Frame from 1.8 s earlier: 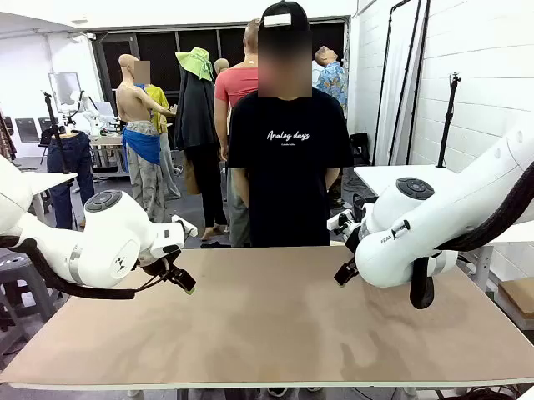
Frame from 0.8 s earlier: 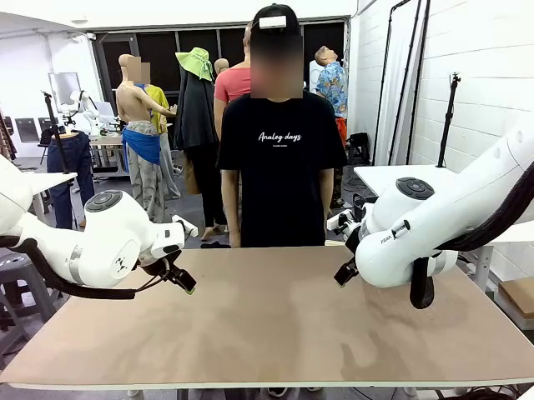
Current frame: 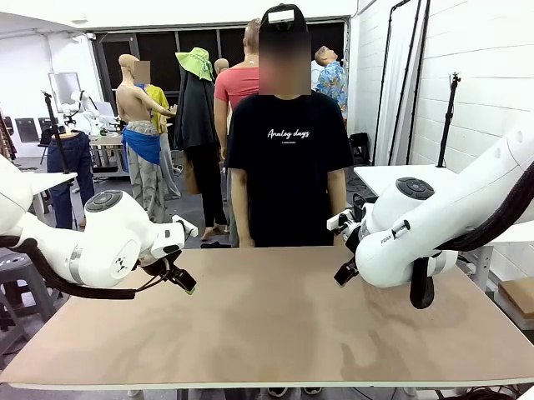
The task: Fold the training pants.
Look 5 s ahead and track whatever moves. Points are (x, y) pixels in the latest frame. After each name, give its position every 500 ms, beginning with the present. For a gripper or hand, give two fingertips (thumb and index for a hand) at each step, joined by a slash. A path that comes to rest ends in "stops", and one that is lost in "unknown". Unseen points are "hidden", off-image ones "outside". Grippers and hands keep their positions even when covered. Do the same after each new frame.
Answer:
gray training pants: hidden hidden (392, 240) (392, 240) (392, 240) (392, 240) (392, 240) (392, 240) (392, 242) (393, 238) (336, 188)
hand on the left: (254, 251)/(249, 262) (261, 249)/(257, 260) (264, 249)/(260, 260) (262, 249)/(257, 260) (262, 249)/(258, 260) (281, 230)/(279, 238) (351, 177)/(355, 183) (404, 222)/(413, 226) (398, 235)/(404, 242) (402, 221)/(407, 223) outside
hand on the right: (336, 248)/(340, 259) outside outside (345, 246)/(349, 257) (343, 246)/(347, 257) (345, 246)/(349, 257) (340, 247)/(344, 257) (340, 245)/(345, 255) (340, 243)/(344, 252) (340, 242)/(345, 250) (335, 204)/(338, 213)
robot's left gripper: (192, 292)/(169, 279) (189, 283)/(167, 269) (186, 257)/(163, 243) (184, 223)/(159, 209) (182, 219)/(157, 205) stops
robot's right gripper: (363, 269)/(340, 285) (362, 258)/(339, 274) (364, 233)/(340, 248) (365, 205)/(341, 221) (369, 190)/(344, 207) stops

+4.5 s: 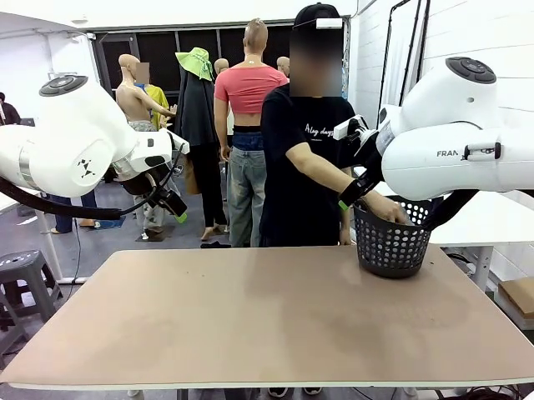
gray training pants: (393, 238) (336, 188) (279, 139) (239, 112) (266, 169) (283, 199) (282, 192) (285, 198) (292, 207) (293, 228) (293, 250)
hand on the left: (402, 221)/(407, 223) outside outside outside outside (285, 147)/(286, 156) (277, 150)/(275, 159) (277, 146)/(277, 157) (276, 144)/(279, 159) (270, 162)/(272, 174) (264, 179)/(266, 189)
hand on the right: (340, 242)/(345, 250) (335, 204)/(338, 213) (329, 165)/(331, 177) (323, 137)/(323, 149) (315, 151)/(312, 158) (316, 159)/(310, 163) (323, 151)/(318, 154) (304, 135)/(302, 139) (290, 133)/(289, 139) (305, 158)/(303, 165) (320, 183)/(317, 191)

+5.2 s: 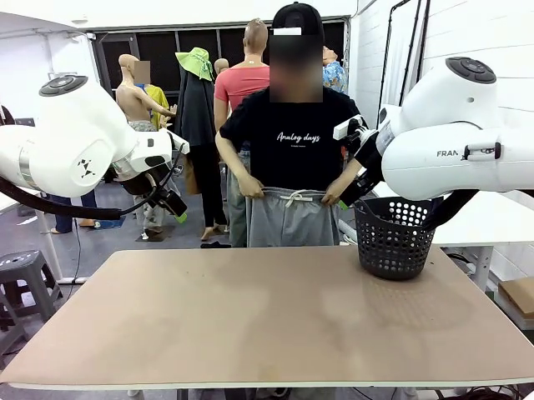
gray training pants: (294, 258) (284, 210) (274, 161) (272, 156) (279, 167) (287, 182) (292, 191) (296, 192) (306, 193) (293, 193) (283, 195)
hand on the left: (262, 186)/(263, 195) (240, 121)/(239, 133) (217, 56)/(216, 71) (217, 55)/(218, 67) (218, 68)/(221, 79) (243, 82)/(248, 91) (269, 96)/(273, 106) (282, 104)/(281, 116) (284, 114)/(282, 122) (258, 101)/(261, 110) (279, 100)/(285, 112)
hand on the right: (325, 193)/(322, 202) (328, 122)/(323, 132) (331, 50)/(324, 63) (330, 46)/(322, 67) (326, 56)/(316, 75) (311, 80)/(301, 97) (300, 98)/(289, 114) (299, 101)/(290, 112) (307, 101)/(301, 112) (306, 99)/(300, 111) (297, 100)/(291, 109)

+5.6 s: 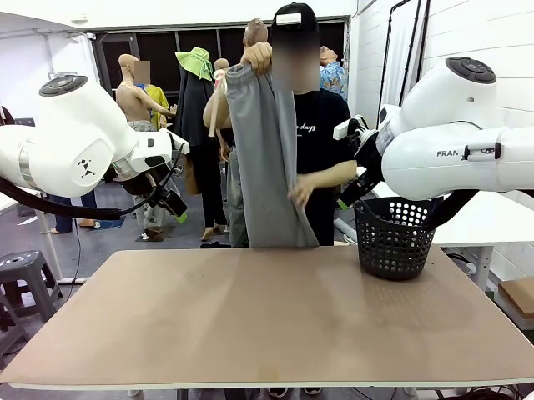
gray training pants: (269, 169) (258, 153) (257, 150) (264, 165) (271, 181) (273, 191) (266, 182) (260, 163) (259, 151) (260, 156) (262, 167)
hand on the left: (269, 57)/(268, 71) (263, 29)/(265, 44) (262, 23)/(266, 37) (259, 51)/(263, 66) (256, 79)/(260, 94) (256, 99)/(260, 114) (262, 86)/(264, 101) (259, 51)/(262, 65) (244, 25)/(247, 40) (251, 38)/(253, 55) (263, 61)/(264, 79)
hand on the right: (290, 193)/(295, 205) (297, 227)/(295, 243) (300, 233)/(300, 248) (295, 181)/(293, 193) (291, 130)/(285, 139) (283, 101)/(275, 109) (287, 113)/(279, 123) (302, 133)/(295, 144) (300, 152)/(291, 160) (314, 178)/(308, 186) (332, 205)/(330, 214)

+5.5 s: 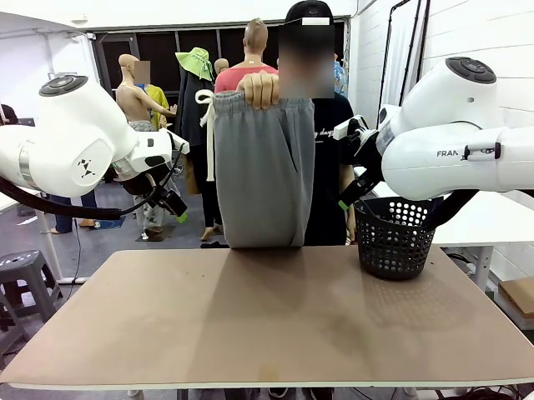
gray training pants: (264, 177) (267, 173) (275, 180) (275, 186) (272, 189) (272, 189) (273, 189) (274, 191) stops
hand on the left: (275, 83)/(275, 103) (279, 78)/(278, 97) (287, 91)/(287, 112) (285, 101)/(285, 123) (281, 107)/(282, 129) (282, 108)/(283, 130) (284, 110)/(284, 131) (285, 112)/(285, 133) (286, 112)/(285, 133) (288, 112)/(287, 133) (290, 114)/(290, 135)
robot's left gripper: (182, 219)/(157, 205) (182, 219)/(157, 205) (182, 219)/(157, 205) (178, 222)/(156, 204) (162, 229)/(154, 203) (157, 232)/(154, 206) (161, 236)/(164, 209) (182, 223)/(185, 196) (203, 223)/(205, 197) (209, 217)/(211, 190) (219, 207)/(218, 180)
robot's right gripper: (368, 189)/(343, 206) (368, 189)/(343, 206) (368, 189)/(343, 206) (372, 191)/(351, 211) (384, 189)/(378, 216) (382, 188)/(379, 216) (366, 192)/(369, 218) (351, 191)/(357, 217) (336, 186)/(342, 213) (332, 177)/(336, 204) (321, 166)/(322, 194)

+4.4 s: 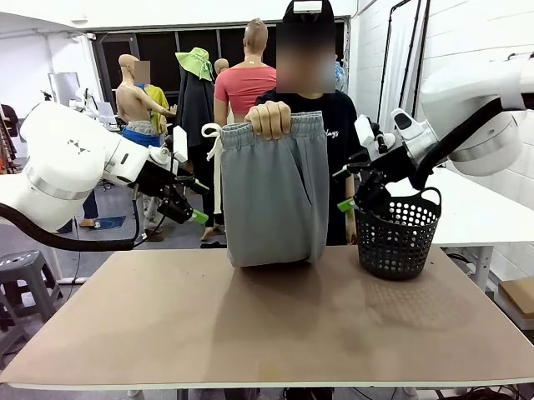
hand on the left: (287, 112)/(286, 132) (290, 114)/(290, 135) (290, 115)/(290, 136) (290, 116)/(290, 138) (296, 114)/(289, 136) (314, 112)/(288, 135) (313, 109)/(289, 135) (312, 111)/(288, 138) (310, 112)/(287, 141) (309, 115)/(285, 143) (300, 111)/(284, 101)
robot's left gripper: (205, 220)/(207, 194) (217, 210)/(217, 183) (228, 197)/(224, 172) (237, 197)/(235, 172) (245, 190)/(244, 166) (248, 180)/(248, 157) (252, 176)/(251, 157) (257, 170)/(256, 162) (256, 166)/(255, 165) stops
robot's right gripper: (335, 182)/(340, 209) (323, 165)/(324, 193) (316, 172)/(319, 200) (310, 164)/(314, 192) (302, 161)/(307, 189) (299, 152)/(302, 179) (296, 149)/(298, 173) (291, 155)/(292, 164) (290, 161)/(291, 162) stops

